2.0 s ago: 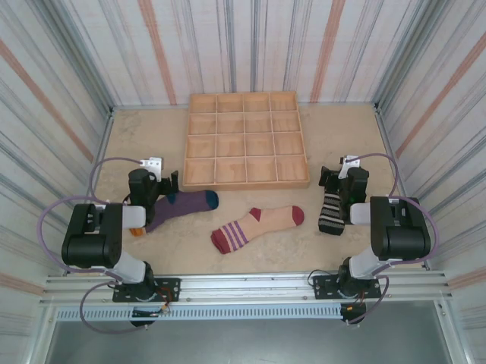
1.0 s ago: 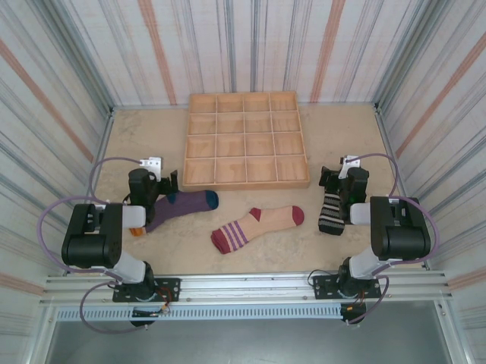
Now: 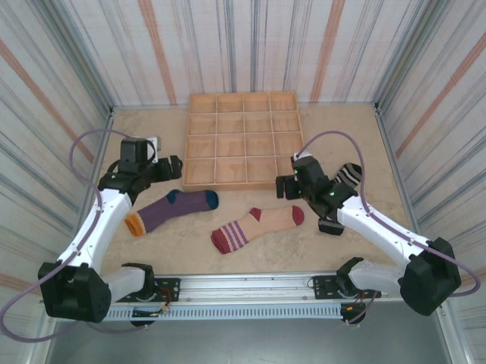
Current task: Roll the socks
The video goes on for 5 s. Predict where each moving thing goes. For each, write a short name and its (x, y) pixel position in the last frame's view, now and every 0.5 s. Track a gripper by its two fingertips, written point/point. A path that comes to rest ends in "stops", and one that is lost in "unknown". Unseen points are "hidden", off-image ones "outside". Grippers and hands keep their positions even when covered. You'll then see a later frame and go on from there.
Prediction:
beige sock with maroon toe and purple stripes: (256, 227) (256, 227) (256, 227) (256, 227) (256, 227) (255, 227) (254, 227) (254, 227) (255, 227) (260, 225) (266, 223)
robot's left gripper: (155, 168)/(181, 164) (190, 221)/(208, 215) (200, 241)/(214, 232) (209, 243)/(221, 234) (212, 240)/(218, 235) (215, 243)/(216, 242) (215, 243)/(216, 242) (216, 245)/(217, 245) (216, 246)/(216, 246) (207, 243)/(220, 233) (206, 241)/(218, 232)
robot's right gripper: (278, 181)/(305, 178) (264, 215)/(291, 212) (259, 219)/(284, 217) (257, 211)/(281, 207) (248, 232)/(270, 220) (235, 257)/(254, 237) (224, 264)/(235, 249) (217, 260)/(225, 248) (220, 254)/(222, 252) (227, 250)/(227, 250) (231, 246)/(232, 246)

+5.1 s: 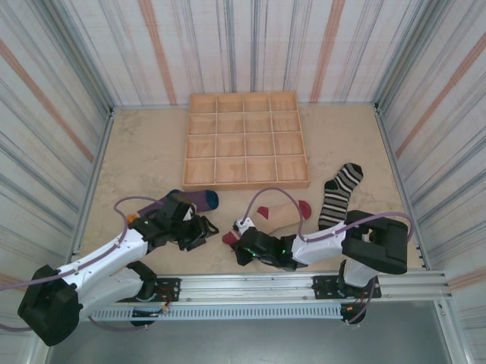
beige sock with maroon toe and purple stripes: (267, 223) (274, 220) (283, 217) (282, 219) (270, 227) (273, 225) (277, 224) (277, 222) (272, 220) (263, 219) (249, 221)
robot's left gripper: (206, 240)/(218, 231) (210, 240)/(221, 233) (222, 238)/(232, 232) (222, 233)/(232, 228) (214, 234)/(224, 228) (219, 238)/(229, 233) (230, 242)/(238, 238) (238, 240)/(245, 236) (242, 237)/(244, 236) (215, 228)/(216, 227) (203, 241)/(204, 240)
robot's right gripper: (233, 245)/(233, 245) (244, 242)/(244, 242) (255, 236)/(255, 236) (252, 237)/(252, 237) (236, 245)/(236, 245) (250, 247)/(250, 247) (250, 244)/(251, 244) (251, 243)/(251, 243) (251, 242)/(251, 242) (227, 233)/(239, 230) (206, 261)/(218, 245)

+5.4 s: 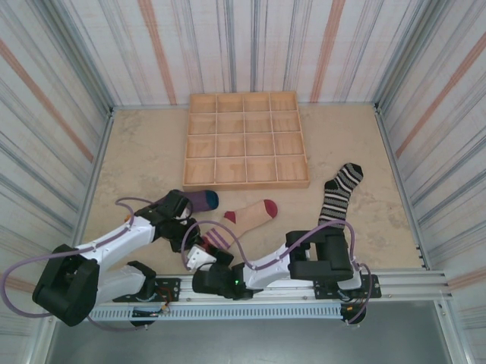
beige sock with maroon toe and purple stripes: (238, 223) (241, 220) (244, 218) (251, 215) (253, 217) (254, 217) (256, 216) (250, 217) (238, 220) stops
robot's left gripper: (202, 244)/(203, 243) (200, 242)/(204, 240) (194, 236)/(207, 224) (199, 236)/(210, 227) (207, 233)/(216, 228) (215, 233)/(224, 227) (221, 232)/(226, 229) (219, 225)/(220, 224) (204, 235)/(205, 235) (204, 239)/(204, 239) (203, 239)/(204, 239)
robot's right gripper: (203, 255)/(210, 244) (210, 247)/(211, 247) (216, 239)/(216, 239) (223, 237)/(224, 237) (228, 238)/(228, 238) (231, 237)/(231, 237) (231, 236)/(231, 237) (231, 234)/(238, 236) (217, 245)/(230, 235) (208, 262)/(216, 249) (215, 249)/(215, 248)

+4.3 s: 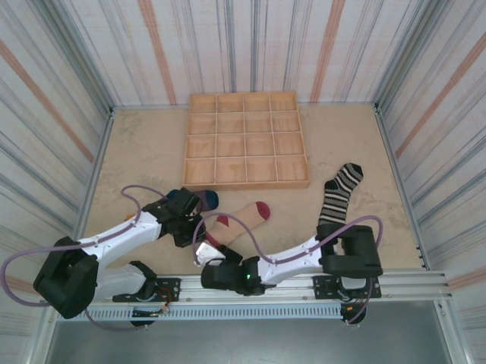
beige sock with maroon toe and purple stripes: (236, 222) (236, 222) (237, 220) (241, 216) (243, 214) (252, 211) (255, 211) (257, 211) (254, 213) (235, 223) (233, 228)
robot's left gripper: (203, 238)/(204, 238) (203, 240)/(204, 239) (194, 240)/(210, 231) (193, 236)/(207, 225) (201, 237)/(213, 228) (209, 231)/(222, 224) (222, 222)/(233, 216) (231, 219)/(237, 216) (231, 217)/(234, 216) (208, 227)/(211, 226) (202, 234)/(205, 233)
robot's right gripper: (209, 262)/(218, 247) (212, 254)/(217, 246) (216, 245)/(216, 245) (222, 238)/(223, 238) (227, 236)/(227, 236) (234, 228)/(234, 228) (239, 228)/(239, 228) (241, 226)/(241, 227) (244, 223)/(248, 227) (223, 236)/(235, 230) (206, 259)/(215, 246)

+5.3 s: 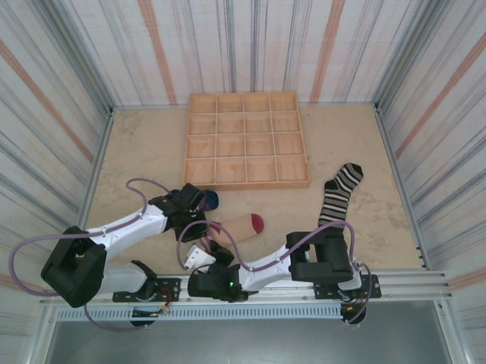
beige sock with maroon toe and purple stripes: (232, 231) (232, 224) (238, 218) (244, 218) (250, 218) (251, 218) (253, 219) (241, 217) (232, 222) stops
robot's left gripper: (202, 235)/(205, 234) (201, 235)/(207, 232) (192, 228)/(208, 220) (194, 229)/(209, 221) (209, 227)/(223, 221) (223, 225)/(235, 221) (232, 222)/(236, 221) (221, 214)/(223, 214) (205, 227)/(207, 226) (205, 231)/(208, 230) (207, 231)/(209, 230)
robot's right gripper: (205, 252)/(213, 241) (214, 243)/(216, 241) (222, 237)/(223, 236) (231, 234)/(233, 233) (237, 235)/(238, 236) (240, 234)/(241, 235) (240, 234)/(240, 235) (236, 228)/(246, 232) (215, 237)/(230, 227) (208, 251)/(219, 239) (215, 242)/(220, 237)

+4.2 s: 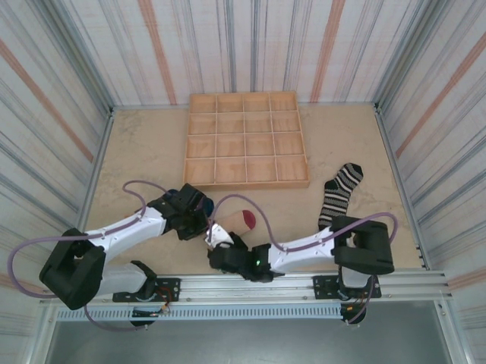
beige sock with maroon toe and purple stripes: (231, 225) (232, 222) (233, 219) (235, 215) (236, 214) (237, 212) (241, 212) (243, 212) (243, 215) (243, 219) (244, 220)
robot's left gripper: (204, 230)/(206, 229) (206, 231)/(208, 230) (206, 229)/(209, 227) (197, 228)/(212, 218) (196, 226)/(210, 217) (202, 227)/(216, 219) (215, 221)/(229, 215) (225, 213)/(229, 212) (225, 215)/(228, 214) (224, 221)/(227, 220) (224, 222)/(227, 221)
robot's right gripper: (210, 249)/(223, 236) (207, 246)/(218, 236) (218, 238)/(219, 237) (221, 232)/(222, 231) (227, 228)/(228, 228) (231, 225)/(232, 225) (233, 224)/(234, 225) (234, 223)/(235, 224) (243, 220)/(252, 223) (232, 238)/(245, 228) (222, 241)/(232, 230)

